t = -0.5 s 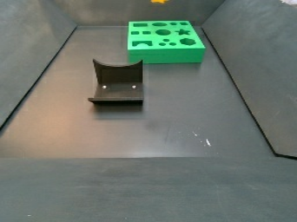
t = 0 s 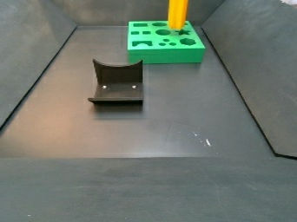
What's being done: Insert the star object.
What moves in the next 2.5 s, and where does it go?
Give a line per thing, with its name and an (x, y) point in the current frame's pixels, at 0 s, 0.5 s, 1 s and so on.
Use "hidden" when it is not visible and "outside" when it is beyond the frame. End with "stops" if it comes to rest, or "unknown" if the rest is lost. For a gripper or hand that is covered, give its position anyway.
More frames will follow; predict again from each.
yellow star peg: (178, 12) (182, 15) (184, 15) (186, 16) (185, 16) (184, 17)

